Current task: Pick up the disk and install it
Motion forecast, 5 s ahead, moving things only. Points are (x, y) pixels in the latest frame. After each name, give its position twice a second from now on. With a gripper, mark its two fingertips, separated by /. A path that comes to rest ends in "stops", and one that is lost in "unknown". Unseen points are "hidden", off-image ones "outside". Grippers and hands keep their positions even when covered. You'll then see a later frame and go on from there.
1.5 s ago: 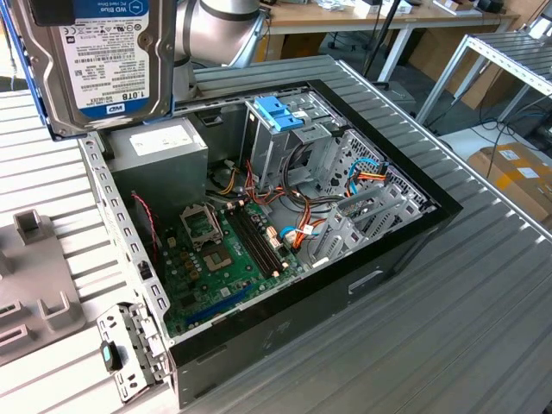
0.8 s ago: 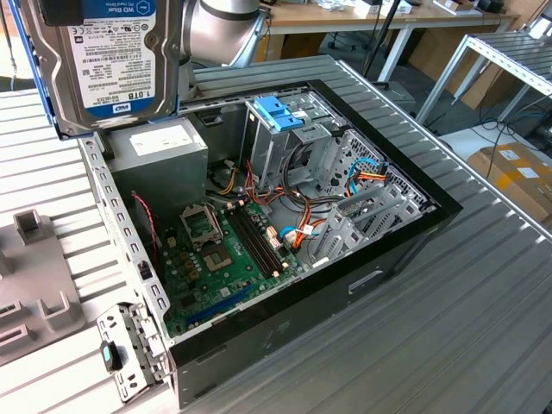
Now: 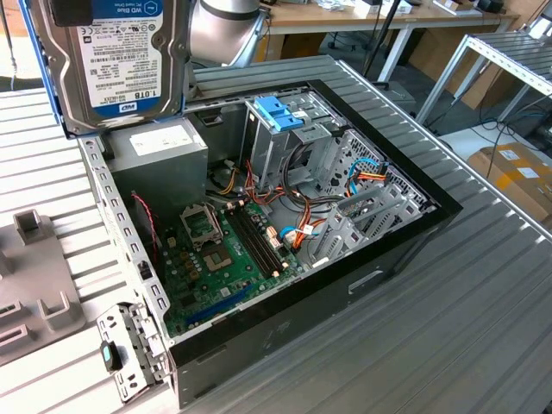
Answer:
hard disk in blue caddy: (110, 51) (115, 51) (121, 51) (126, 50) (138, 50) (161, 49) (169, 49) (173, 49) (178, 48) (183, 48) (188, 48)
gripper: (63, 5)/(76, 29) (69, 5)/(82, 29) (75, 5)/(88, 29) (81, 5)/(93, 28) (102, 6)/(116, 28) (126, 6)/(140, 28) (131, 6)/(145, 28) (135, 6)/(150, 28) (140, 6)/(154, 28) (146, 6)/(160, 28) (151, 6)/(166, 27)

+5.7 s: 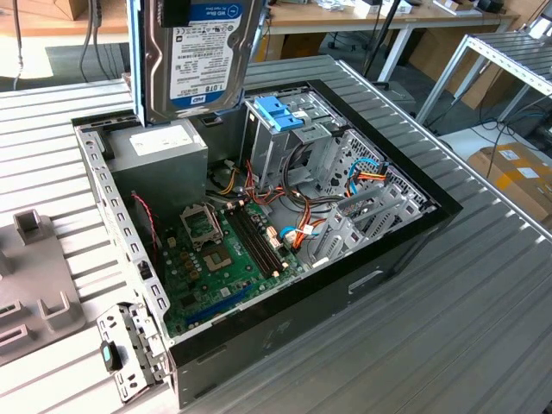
hard disk in blue caddy: (195, 47) (199, 47) (203, 47) (208, 47) (212, 47) (215, 47) (219, 47) (223, 47) (227, 47) (229, 47) (233, 47)
gripper: (159, 7)/(174, 27) (163, 7)/(178, 27) (168, 7)/(183, 27) (174, 7)/(189, 27) (179, 7)/(194, 27) (182, 7)/(197, 27) (187, 7)/(202, 27) (191, 7)/(206, 27) (195, 7)/(210, 27) (199, 7)/(214, 27) (203, 7)/(219, 27)

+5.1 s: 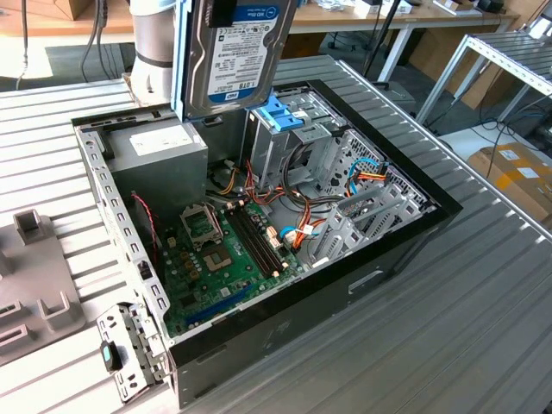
hard disk in blue caddy: (234, 47) (238, 47) (242, 47) (246, 47) (249, 47) (252, 48) (255, 48) (258, 48) (260, 48) stops
gripper: (205, 7)/(220, 27) (209, 7)/(225, 27) (213, 8)/(228, 27) (219, 8)/(234, 27) (222, 8)/(238, 27) (227, 9)/(242, 27) (230, 9)/(245, 27) (233, 9)/(249, 27) (236, 9)/(251, 27) stops

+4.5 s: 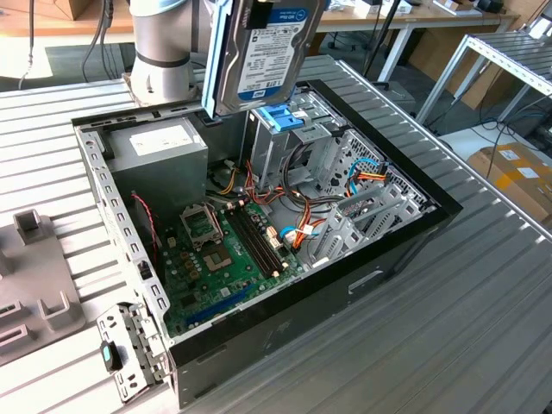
hard disk in blue caddy: (263, 48) (265, 49) (266, 49) (267, 49) (268, 50) (269, 50) (271, 51) (272, 51) stops
gripper: (238, 9)/(254, 28) (240, 10)/(255, 28) (241, 10)/(256, 28) (242, 10)/(257, 29) (243, 11)/(258, 29) (245, 11)/(260, 30) (246, 12)/(262, 30) (248, 12)/(264, 31) stops

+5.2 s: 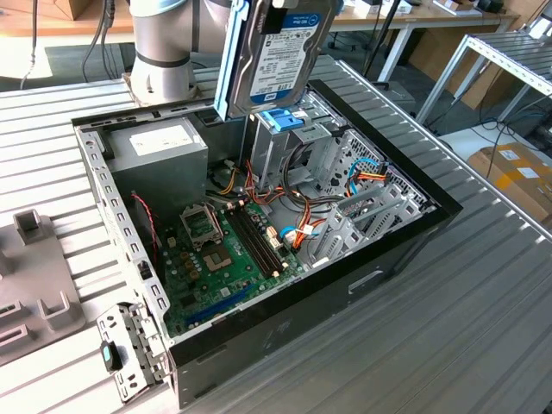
hard disk in blue caddy: (276, 53) (277, 53) (278, 53) (279, 53) (281, 54) (283, 55) (284, 56) (286, 56) (287, 57) stops
gripper: (252, 14)/(268, 32) (254, 14)/(270, 33) (255, 15)/(271, 33) (256, 15)/(272, 33) (257, 15)/(273, 34) (259, 16)/(275, 34) (261, 17)/(276, 35) (262, 17)/(278, 35) (263, 17)/(279, 35) (265, 18)/(281, 36) (267, 19)/(284, 38)

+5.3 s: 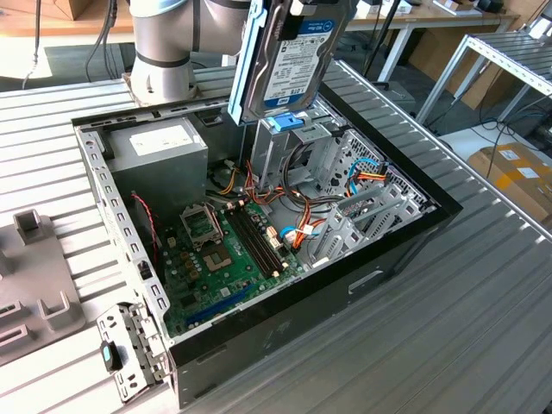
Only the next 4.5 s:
hard disk in blue caddy: (291, 59) (292, 59) (293, 60) (295, 61) (296, 62) (297, 63) (299, 64) (300, 66) stops
gripper: (269, 20)/(285, 38) (270, 21)/(286, 40) (272, 23)/(288, 41) (273, 24)/(289, 42) (275, 25)/(291, 43) (276, 26)/(293, 44) (278, 27)/(295, 46) (280, 28)/(296, 47) (282, 30)/(298, 48) (283, 31)/(300, 49)

